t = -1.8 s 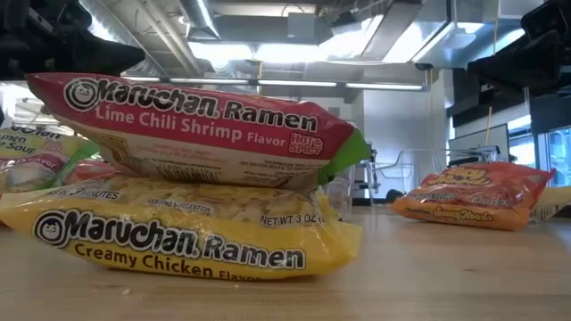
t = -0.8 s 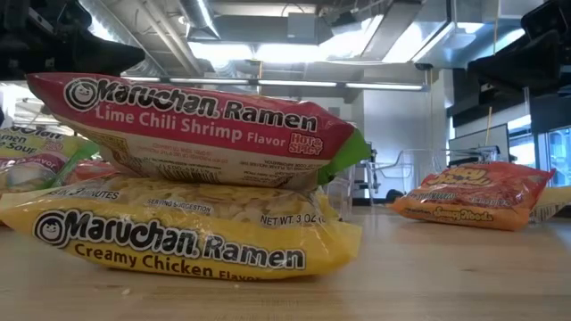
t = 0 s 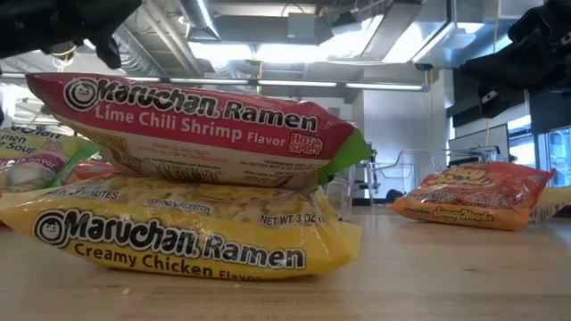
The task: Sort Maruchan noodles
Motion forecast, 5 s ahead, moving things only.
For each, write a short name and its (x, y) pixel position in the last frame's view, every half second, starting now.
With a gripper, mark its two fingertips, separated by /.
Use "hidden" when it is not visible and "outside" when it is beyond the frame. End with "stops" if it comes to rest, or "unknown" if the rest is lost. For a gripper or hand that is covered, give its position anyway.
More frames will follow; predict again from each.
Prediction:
pink and green lime chili shrimp ramen packet: (198, 132) (198, 132) (198, 132) (198, 132) (198, 132) (197, 133) (186, 114) (212, 116) (252, 95) (287, 52) (331, 19)
yellow creamy chicken ramen packet: (181, 228) (181, 228) (181, 228) (181, 228) (181, 228) (181, 228) (186, 228) (192, 227) (196, 227) stops
robot's left gripper: outside outside outside (250, 26)/(249, 0) (210, 95)/(209, 70) (194, 160)/(194, 135) (159, 179)/(154, 145) (169, 144)/(168, 143) (219, 58)/(219, 58) outside outside
robot's right gripper: (465, 68)/(465, 68) (468, 68)/(467, 68) (480, 62)/(479, 63) (485, 59)/(484, 60) (483, 61)/(483, 62) (483, 65)/(483, 65) (484, 65)/(483, 66) (482, 66)/(482, 67) (482, 62)/(481, 63) (489, 42)/(460, 76) (475, 32)/(442, 73)

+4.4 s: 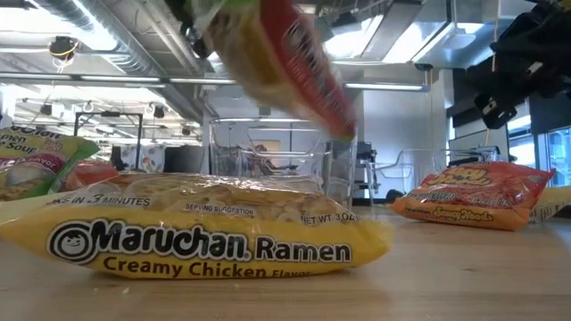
pink and green lime chili shrimp ramen packet: (278, 58) (322, 26) (358, 0) (358, 0) (358, 0) (355, 6) (347, 22) (338, 38) (330, 36) (322, 20) (316, 0)
robot's left gripper: (249, 1)/(249, 1) outside outside outside outside outside (275, 25)/outside (291, 7)/outside outside (306, 16)/outside (301, 22)/outside
robot's right gripper: (490, 50)/(466, 77) (480, 36)/(446, 78) (447, 19)/(417, 59) outside/(365, 32) outside/(360, 25) (380, 3)/(361, 29) (358, 95)/(352, 101) (356, 72)/(350, 78) (352, 67)/(347, 73) (336, 45)/(333, 50) (328, 28)/(325, 34)

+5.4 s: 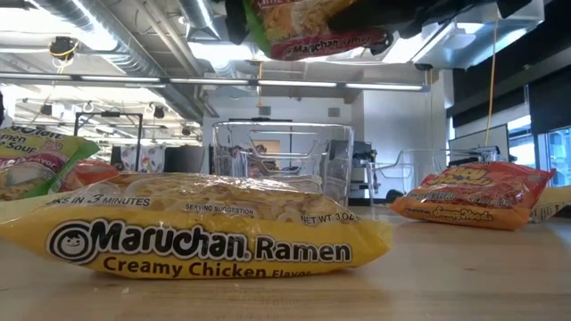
pink and green lime chili shrimp ramen packet: (313, 0) (286, 68) (279, 127) (282, 159) (283, 172) stops
robot's left gripper: (302, 12)/outside (280, 60)/(282, 54) (278, 124)/(279, 122) (282, 161)/(283, 161) (282, 168)/(284, 168) (278, 161)/(281, 163) (276, 121)/(280, 119) (174, 95)/(172, 88) (102, 99)/(108, 87) (72, 119)/(68, 105) (40, 133)/(28, 123)
robot's right gripper: (328, 26)/(323, 38) (414, 43)/(398, 57) (422, 85)/(408, 94) (422, 86)/(408, 95) (423, 86)/(409, 96) stops

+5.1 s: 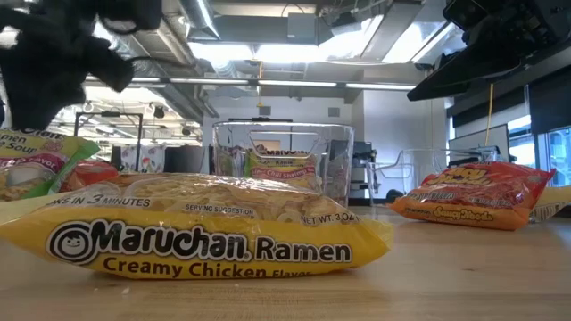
pink and green lime chili shrimp ramen packet: (22, 166) (22, 167) (22, 171) (60, 143) (140, 101) (228, 58) (285, 83) (285, 143) (285, 171) stops
robot's left gripper: (27, 140)/(13, 130) (6, 170)/outside (1, 169)/outside (67, 132)/(67, 131) (149, 72)/(149, 72) (222, 44)/(222, 44) (283, 70)/(283, 70) (281, 130)/(281, 130) (282, 163)/(282, 163) (280, 156)/(284, 158) (257, 103)/(261, 101)

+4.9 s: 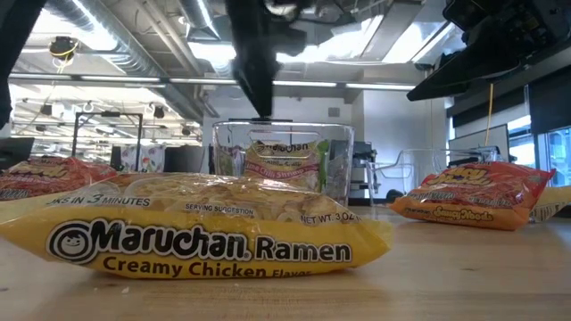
robot's left gripper: (266, 117)/(270, 117) (208, 76)/(213, 74) (160, 109)/(165, 110) (126, 148)/(132, 150) (130, 158)/(140, 160) (126, 169)/(133, 170) (125, 174)/(134, 173) (129, 178)/(138, 176) (135, 176)/(135, 176) (140, 159)/(140, 159) (157, 123)/(157, 123)
robot's right gripper: (426, 84)/(411, 96) (427, 99)/(411, 108) (425, 113)/(410, 119) (424, 114)/(409, 119) (422, 115)/(407, 118) (422, 115)/(407, 118) (422, 115)/(407, 118) (422, 114)/(407, 117) (422, 114)/(407, 117) (421, 114)/(407, 117) (416, 104)/(402, 110)

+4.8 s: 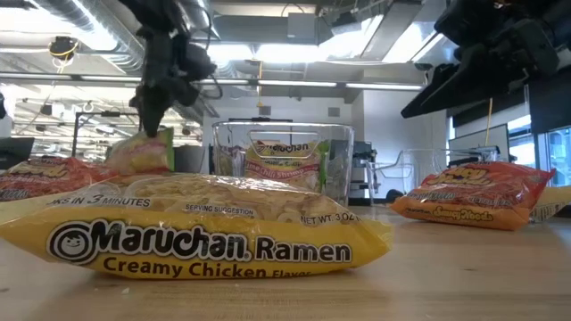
pink and green lime chili shrimp ramen packet: (141, 154) (158, 133) (189, 112) (219, 91) (250, 70) (253, 58) (256, 53) (264, 54) (283, 46) (282, 33) (282, 22)
robot's left gripper: (152, 137)/(152, 137) (169, 105)/(169, 105) (199, 85)/(199, 85) (240, 47)/(240, 47) (253, 35)/(253, 35) (259, 21)/(259, 21) (264, 11)/(264, 11) (265, 12)/(266, 4) (266, 26)/outside (272, 30)/outside (273, 30)/outside
robot's right gripper: (419, 110)/(404, 114) (408, 89)/(395, 97) (393, 58)/(384, 74) (343, 55)/(347, 76) (297, 30)/(303, 55) (267, 54)/(281, 72) (265, 50)/(271, 63) (276, 56)/(279, 62) (301, 49)/(301, 56) (300, 35)/(299, 43) (298, 25)/(297, 33)

